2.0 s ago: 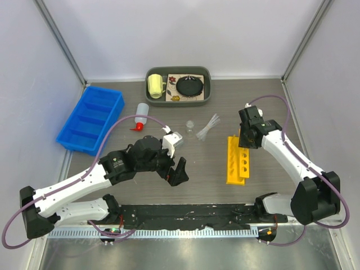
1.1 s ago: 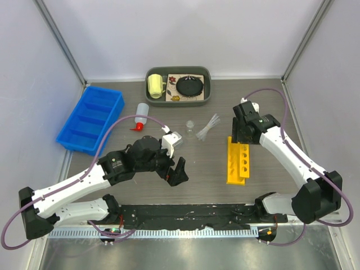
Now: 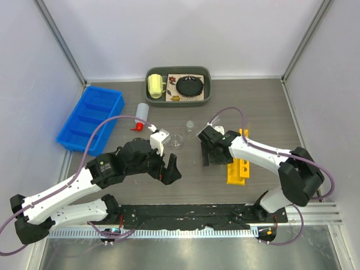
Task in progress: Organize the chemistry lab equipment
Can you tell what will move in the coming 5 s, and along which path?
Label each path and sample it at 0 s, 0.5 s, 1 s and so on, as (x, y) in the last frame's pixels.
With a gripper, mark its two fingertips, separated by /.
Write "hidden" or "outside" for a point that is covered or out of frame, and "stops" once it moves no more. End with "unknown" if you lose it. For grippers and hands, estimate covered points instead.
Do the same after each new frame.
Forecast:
yellow test tube rack: (237, 158) (237, 158) (249, 153) (259, 147) (265, 143) stops
clear test tube: (247, 130) (247, 130) (254, 124) (262, 119) (270, 116) stops
wash bottle with red cap: (141, 116) (141, 116) (141, 116) (141, 116) (141, 116) (141, 116) (141, 116) (141, 116) (141, 116) (137, 116) (129, 114)
robot's left gripper: (165, 164)/(181, 175) (165, 164)/(181, 175) (167, 165)/(183, 175) (169, 163)/(185, 174) (166, 157)/(183, 166) (161, 145)/(179, 152) (146, 128)/(165, 126) (136, 112)/(154, 108) (131, 119)/(148, 117) (134, 120)/(145, 120) (129, 121)/(141, 120)
robot's right gripper: (208, 164)/(224, 163) (209, 168)/(225, 168) (218, 158)/(235, 162) (230, 148)/(246, 155) (238, 141)/(254, 148) (240, 143)/(257, 147) (234, 120)/(254, 124) (226, 125)/(247, 127) (223, 131)/(243, 132) (222, 133)/(242, 135) (220, 134)/(241, 135)

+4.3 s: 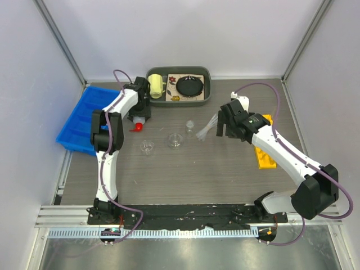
wash bottle with red cap: (140, 116) (132, 115) (123, 113) (116, 111) (116, 106) (116, 99) (112, 101) (107, 102) (99, 103) (99, 107) (99, 100)
robot's left gripper: (133, 121)/(145, 120) (132, 123)/(143, 122) (121, 111)/(133, 106) (107, 117)/(116, 108) (109, 115)/(114, 105) (113, 104)/(117, 93) (110, 109)/(112, 98) (106, 108)/(107, 97) (99, 108)/(97, 97) (102, 112)/(99, 102) (102, 109)/(95, 95)
robot's right gripper: (222, 132)/(242, 133) (221, 133)/(242, 134) (218, 136)/(238, 136) (217, 138)/(237, 139) (215, 142)/(235, 142) (213, 146)/(232, 145) (211, 147)/(230, 146) (211, 147)/(230, 146) (210, 148)/(229, 147) (208, 150)/(227, 148) (207, 151)/(226, 149)

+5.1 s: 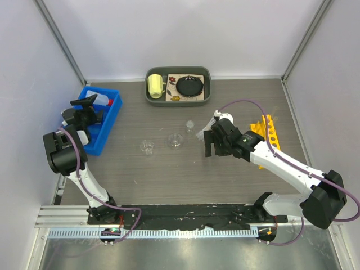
wash bottle with red cap: (99, 99) (98, 100) (98, 100) (98, 100) (98, 100) (98, 100) (98, 100) (84, 107) (112, 108) (137, 109) (158, 116)
blue divided bin: (90, 120) (90, 120) (90, 120) (90, 120) (90, 120) (90, 120) (91, 120) (88, 127) (111, 128) (131, 131) (150, 137)
small glass beaker: (147, 147) (147, 147) (147, 147) (147, 147) (147, 147) (147, 147) (147, 147) (147, 147) (147, 147) (152, 152) (165, 162)
round glass flask: (175, 141) (175, 141) (175, 141) (175, 141) (175, 141) (175, 141) (175, 141) (175, 141) (175, 141) (175, 141) (184, 144)
robot's left gripper: (102, 110)/(95, 95) (104, 114)/(97, 99) (97, 122)/(99, 105) (110, 143)/(124, 129) (90, 135)/(110, 127) (92, 131)/(112, 127) (98, 128)/(109, 126) (107, 130)/(108, 130) (122, 136)/(123, 136) (145, 142)/(146, 142) (162, 151)/(163, 152)
robot's right gripper: (207, 151)/(226, 149) (206, 152)/(225, 150) (193, 140)/(212, 137) (160, 119)/(178, 116) (167, 140)/(184, 135) (174, 149)/(191, 144) (181, 148)/(197, 142) (184, 152)/(201, 146) (187, 152)/(203, 147) (191, 153)/(209, 148) (196, 154)/(214, 149)

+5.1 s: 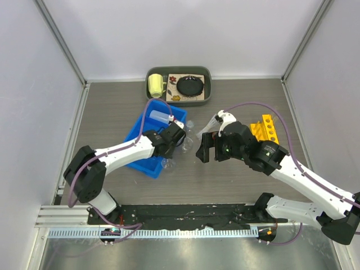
wash bottle with red cap: (163, 118) (179, 124) (192, 126) (181, 118) (178, 126) (178, 126) (178, 126) (178, 126) (178, 126) hidden (178, 126)
blue divided bin: (154, 138) (168, 145) (180, 147) (170, 140) (163, 145) stops
small glass beaker: (168, 165) (180, 173) (192, 181) (192, 181) (192, 184) (192, 184) (192, 184) (190, 183) (183, 170) (172, 146) (165, 128)
round glass flask: (186, 145) (197, 149) hidden (211, 155) (211, 155) hidden (211, 155) stops
small stoppered glass bottle: (190, 128) (201, 134) hidden (216, 141) hidden hidden (216, 141) (216, 141) (216, 141) hidden (216, 141)
bundle of plastic pipettes: (208, 127) (214, 128) (221, 130) stops
robot's left gripper: (165, 153)/(166, 154) (179, 163)/(180, 163) (192, 164)/(193, 165) (183, 154)/(186, 155) (169, 161)/(187, 169) (158, 141)/(178, 147) (135, 135)/(158, 135) (135, 139)/(157, 139) (133, 142)/(154, 142) (128, 142)/(150, 142) (128, 147)/(149, 147)
robot's right gripper: (197, 154)/(215, 150) (203, 155)/(223, 151) (210, 159)/(231, 156) (211, 159)/(232, 157) (204, 166)/(223, 163) (196, 170)/(215, 166) (192, 179)/(207, 175) (193, 182)/(198, 181) (192, 176)/(193, 176) (171, 148)/(172, 148) (170, 128)/(170, 127)

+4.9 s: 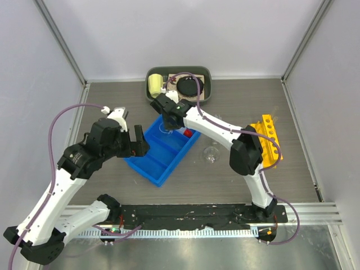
small stoppered glass bottle: (216, 141) hidden hidden (216, 141) (216, 141) (216, 141) (216, 141) (215, 140) (214, 140) (203, 128) (188, 125)
robot's left gripper: (128, 146)/(149, 146) (129, 149)/(150, 149) (129, 150)/(149, 150) (130, 152)/(150, 151) (131, 154)/(151, 153) stops
robot's right gripper: (171, 128)/(172, 127) (167, 133)/(167, 133) (160, 130)/(171, 130) (178, 122)/(197, 122) (214, 135)/(233, 137) (210, 135)/(227, 137) (206, 139)/(223, 140) (208, 140)/(220, 141) (209, 141)/(219, 141) (207, 120)/(218, 120) (179, 125)/(190, 124)

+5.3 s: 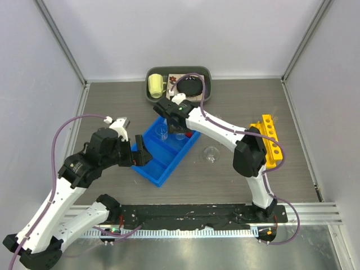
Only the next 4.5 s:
small stoppered glass bottle: (180, 133) (175, 139) (176, 141) stops
robot's left gripper: (132, 156)/(151, 156) (132, 158)/(151, 158) (131, 160)/(150, 161) (131, 160)/(151, 161) (132, 159)/(152, 159) (136, 155)/(155, 154) (138, 153)/(158, 151) stops
robot's right gripper: (175, 131)/(185, 130) (169, 137)/(179, 136) (173, 142)/(183, 142) (172, 140)/(184, 139) (177, 127)/(197, 127) (209, 143)/(229, 143) (210, 147)/(226, 148) (205, 149)/(218, 150) (207, 151)/(217, 151) (210, 150)/(215, 150)

